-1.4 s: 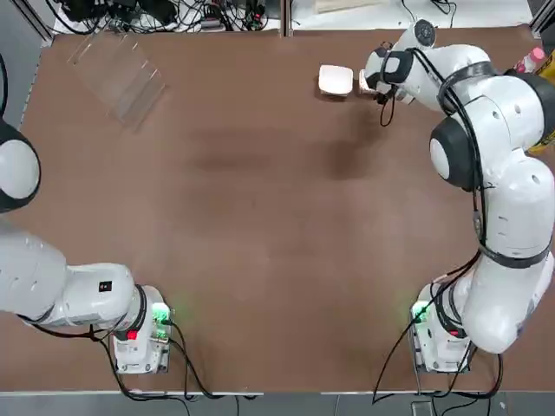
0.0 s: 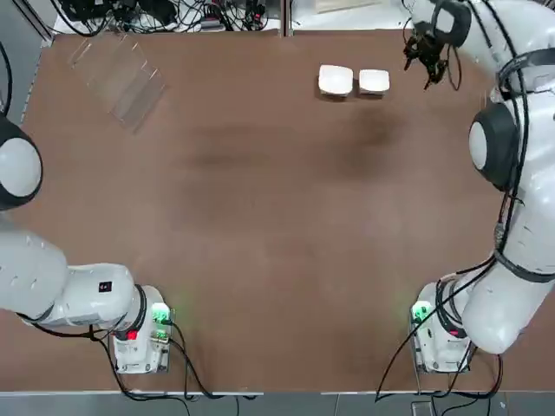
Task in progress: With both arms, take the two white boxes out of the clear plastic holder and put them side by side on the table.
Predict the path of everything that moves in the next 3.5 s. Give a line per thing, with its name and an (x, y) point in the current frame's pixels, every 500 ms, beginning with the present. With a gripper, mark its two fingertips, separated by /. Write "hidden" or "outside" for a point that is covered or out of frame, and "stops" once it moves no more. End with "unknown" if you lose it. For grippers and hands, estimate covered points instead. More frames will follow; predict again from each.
right gripper: (405, 69)/(426, 88) (417, 64)/(441, 78) (426, 59)/(453, 67) (430, 54)/(458, 62) (437, 42)/(465, 49) (447, 23)/(475, 30) (465, 0)/(493, 4) outside

